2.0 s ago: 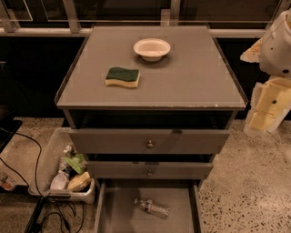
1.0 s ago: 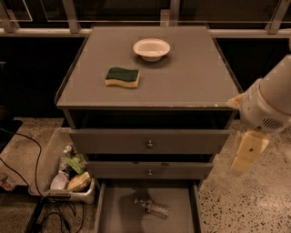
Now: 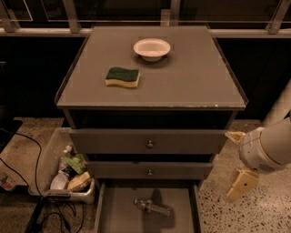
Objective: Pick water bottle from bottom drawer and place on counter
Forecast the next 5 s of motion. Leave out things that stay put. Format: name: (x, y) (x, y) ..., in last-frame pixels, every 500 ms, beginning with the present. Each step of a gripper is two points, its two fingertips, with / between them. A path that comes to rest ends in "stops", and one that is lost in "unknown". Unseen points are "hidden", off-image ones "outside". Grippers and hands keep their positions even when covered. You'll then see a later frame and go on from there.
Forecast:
robot gripper with yellow fingers: (225, 134)/(228, 200) (216, 142)/(218, 203) (207, 150)/(207, 205) (203, 156)/(202, 208) (199, 162)/(196, 211) (193, 168)/(189, 215) (184, 174)/(180, 220) (177, 185)/(174, 227) (175, 188)/(172, 229) (172, 188)/(169, 229) (170, 186)/(164, 225)

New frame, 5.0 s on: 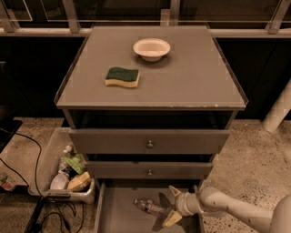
clear plastic water bottle: (153, 208) (153, 208) (153, 208) (153, 208) (152, 208) (151, 208) (151, 208) (155, 208) (160, 208) (168, 204) (176, 198)
robot gripper with yellow fingers: (170, 186)/(164, 225) (167, 189)/(161, 227) (164, 191)/(158, 228) (161, 194)/(155, 228) (159, 198)/(154, 223) (157, 202)/(154, 217) (156, 202)/(154, 215) (161, 202)/(158, 215) (165, 202)/(163, 216) (174, 198)/(172, 213) (183, 193)/(181, 208)

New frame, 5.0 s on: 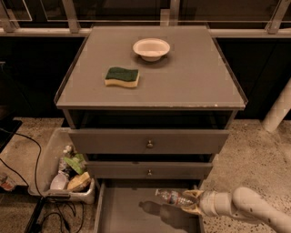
clear plastic water bottle: (176, 198) (183, 190) (184, 189) (186, 179) (189, 168) (192, 157) (196, 145) (196, 140) (193, 126) (187, 97) (186, 63)
robot gripper with yellow fingers: (183, 193)/(181, 208) (189, 184)/(188, 200) (191, 183)/(189, 199) (193, 172)/(193, 189) (196, 160)/(196, 178) (199, 148)/(200, 167) (202, 134)/(206, 155) (201, 129)/(205, 150) (198, 114)/(203, 136) (195, 82)/(200, 107) (194, 48)/(199, 72)

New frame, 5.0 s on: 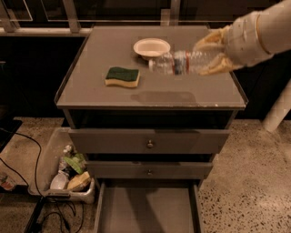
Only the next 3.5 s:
clear plastic water bottle: (186, 63) (189, 43) (189, 51) (187, 63) (185, 72) (183, 74) stops
robot gripper with yellow fingers: (194, 48)/(199, 72) (198, 31)/(199, 55) (200, 41)/(197, 62) (197, 55)/(193, 73) (194, 66)/(189, 81) (192, 67)/(186, 82) (191, 68)/(186, 82) (192, 68)/(185, 88)

